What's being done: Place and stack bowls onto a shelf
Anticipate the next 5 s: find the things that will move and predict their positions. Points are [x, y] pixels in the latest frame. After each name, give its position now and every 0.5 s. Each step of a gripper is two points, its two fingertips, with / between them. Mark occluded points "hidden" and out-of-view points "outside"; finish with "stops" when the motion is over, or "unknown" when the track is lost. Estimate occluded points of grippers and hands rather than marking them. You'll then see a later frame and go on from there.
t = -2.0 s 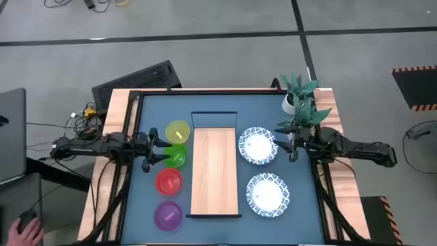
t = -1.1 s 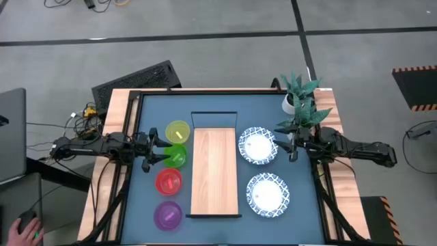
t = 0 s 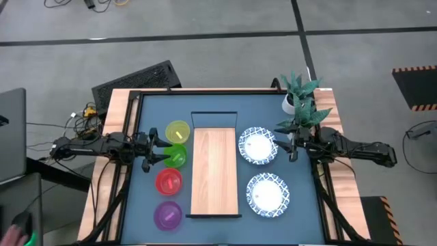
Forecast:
robot's left gripper: [173, 147]/[171, 156] [173, 147]/[171, 156] [173, 147]/[171, 156] [173, 144]/[171, 150] [170, 132]/[169, 134] [161, 121]/[157, 122] [162, 110]/[161, 112] [161, 111]/[163, 115] [159, 120]/[165, 124] [148, 126]/[158, 129] [158, 127]/[167, 129]
robot's right gripper: [273, 141]/[274, 130] [273, 140]/[274, 130] [273, 140]/[274, 130] [273, 141]/[274, 130] [273, 141]/[274, 130] [276, 133]/[275, 128] [303, 108]/[300, 102] [268, 113]/[272, 105] [240, 128]/[245, 119] [229, 132]/[233, 122] [228, 137]/[232, 127]

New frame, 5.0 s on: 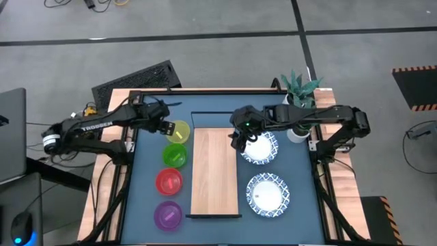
green bowl: [175, 155] [175, 155] [175, 155] [175, 155] [175, 155] [177, 150] [179, 144] [182, 139] [203, 130] [227, 119] [221, 162]
robot's left gripper: [158, 127]/[167, 129] [160, 131]/[168, 133] [159, 129]/[166, 129] [158, 129]/[165, 128] [157, 128]/[165, 128] [157, 127]/[164, 127] [157, 127]/[164, 127] [157, 127]/[164, 127] [157, 126]/[164, 126] [161, 131]/[168, 132] [163, 134]/[169, 137]
robot's right gripper: [228, 137]/[232, 127] [215, 137]/[219, 126] [187, 151]/[187, 139] [186, 169]/[181, 159] [185, 165]/[181, 156] [186, 164]/[184, 160] [186, 161]/[186, 160] [183, 153]/[183, 153] [208, 143]/[208, 142] [229, 133]/[229, 133] [227, 178]/[227, 178]

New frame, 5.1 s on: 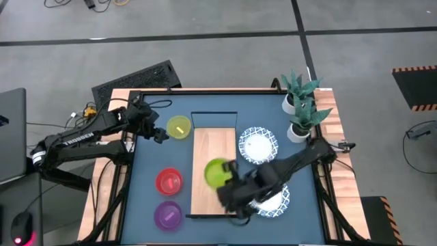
green bowl: [218, 174] [210, 193] [218, 182] [218, 176] [212, 187] [210, 195] [212, 196] [213, 195] stops
robot's left gripper: [163, 135]/[169, 138] [164, 138]/[169, 142] [164, 138]/[170, 142] [165, 135]/[170, 139] [164, 135]/[170, 138] [164, 134]/[170, 138] [164, 134]/[170, 137] [164, 133]/[170, 136] [165, 135]/[170, 140] [169, 139]/[171, 147] [172, 124]/[179, 131]
robot's right gripper: [223, 189]/[223, 189] [215, 212]/[215, 212] [235, 193]/[235, 193] [232, 183]/[232, 183] [225, 192]/[224, 192] [224, 201]/[223, 201] [225, 200]/[225, 200] [228, 202]/[227, 201] [231, 200]/[228, 198] [238, 191]/[234, 187] [237, 181]/[234, 176]

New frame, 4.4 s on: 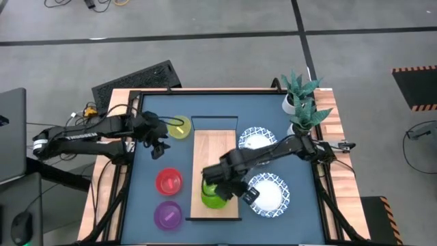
yellow bowl: [179, 127] [179, 127] [179, 127] [179, 127] [177, 126] [175, 124] [175, 125] [179, 127] [182, 134] [185, 144] [184, 154]
robot's left gripper: [168, 138]/[170, 146] [174, 128]/[180, 135] [165, 117]/[173, 121] [166, 118]/[173, 121] [169, 123]/[171, 124] [168, 120]/[168, 120] [166, 120]/[166, 120] [170, 122]/[170, 122] [173, 127]/[173, 127] [178, 140]/[178, 140] [178, 148]/[178, 148]
robot's right gripper: [238, 193]/[234, 189] [238, 181]/[234, 176] [234, 181]/[231, 176] [228, 175]/[226, 169] [228, 173]/[226, 168] [230, 164]/[227, 159] [214, 150]/[209, 147] [208, 121]/[205, 117] [203, 148]/[198, 143] [204, 159]/[196, 152] [205, 163]/[197, 157]

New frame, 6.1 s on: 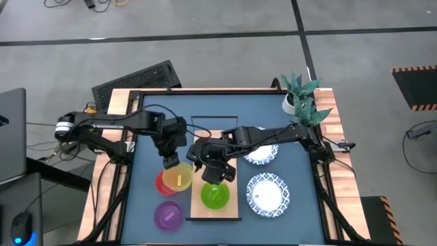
yellow bowl: [178, 176] [175, 174] [177, 172] [178, 172] [195, 150] [204, 141] [201, 146] [198, 151] [197, 154] [196, 157] [201, 148]
robot's left gripper: [176, 165]/[176, 165] [178, 162]/[178, 162] [180, 160]/[180, 160] [179, 164]/[179, 164] [191, 133]/[191, 133] [198, 130]/[198, 130] [193, 137]/[193, 137] [192, 141]/[192, 141] [192, 144]/[192, 144] [191, 148]/[191, 148] [196, 137]/[196, 137]
robot's right gripper: [204, 177]/[195, 172] [214, 181]/[205, 176] [210, 179]/[201, 175] [210, 182]/[200, 178] [221, 175]/[213, 168] [222, 159]/[215, 152] [224, 157]/[217, 150] [228, 153]/[221, 146] [222, 155]/[214, 148] [229, 145]/[224, 137] [232, 137]/[232, 131]

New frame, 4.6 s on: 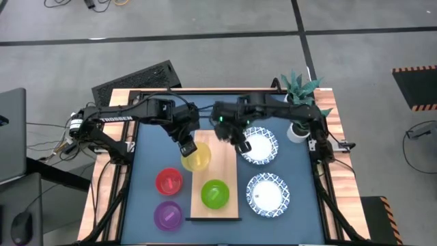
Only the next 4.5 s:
yellow bowl: [196, 157] [202, 145] [213, 125] [216, 119] [218, 117] [219, 115] [222, 127] [224, 145] [222, 169] [218, 180]
robot's left gripper: [192, 146]/[192, 146] [196, 135]/[196, 135] [203, 114]/[203, 114] [204, 105]/[204, 105] [205, 106]/[205, 106] [208, 107]/[208, 107] [213, 110]/[217, 116] [199, 107]/[203, 117] [177, 95]/[181, 102] [175, 102]/[179, 110]
robot's right gripper: [229, 142]/[226, 135] [232, 134]/[233, 128] [250, 100]/[255, 95] [230, 112]/[234, 107] [226, 112]/[231, 108] [231, 112]/[231, 112] [231, 117]/[231, 117] [230, 129]/[230, 129] [226, 161]/[226, 161] [227, 177]/[227, 177]

